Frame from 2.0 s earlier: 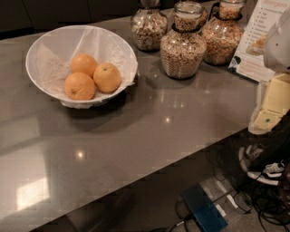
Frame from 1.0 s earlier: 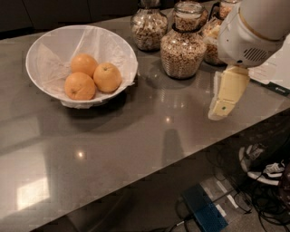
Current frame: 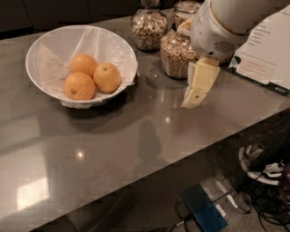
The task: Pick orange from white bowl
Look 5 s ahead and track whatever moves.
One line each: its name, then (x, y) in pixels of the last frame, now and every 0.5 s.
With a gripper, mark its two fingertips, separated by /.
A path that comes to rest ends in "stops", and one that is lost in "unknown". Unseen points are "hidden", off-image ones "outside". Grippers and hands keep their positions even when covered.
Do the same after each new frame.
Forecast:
robot gripper: (186, 106)/(179, 30) (162, 94)/(161, 18) (147, 90)/(148, 16) (136, 88)/(138, 18) (126, 87)/(128, 19) (120, 85)/(123, 19) (115, 84)/(118, 19) (115, 85)/(118, 24) (114, 87)/(119, 29) (112, 87)/(118, 35) (110, 87)/(116, 41)

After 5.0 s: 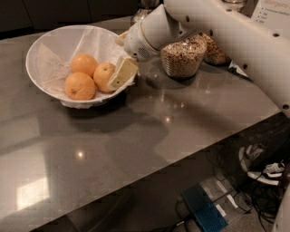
orange: (107, 77) (107, 77) (107, 77) (107, 77) (107, 77) (107, 77) (107, 77) (107, 77) (107, 77) (107, 77) (110, 70)
robot gripper: (110, 87)/(116, 41) (107, 84)/(113, 40) (106, 82)/(110, 44) (104, 83)/(109, 50) (103, 87)/(108, 53) (102, 91)/(107, 57) (101, 93)/(107, 59) (101, 93)/(108, 62) (101, 91)/(108, 64) (101, 91)/(108, 64) (104, 85)/(111, 56)

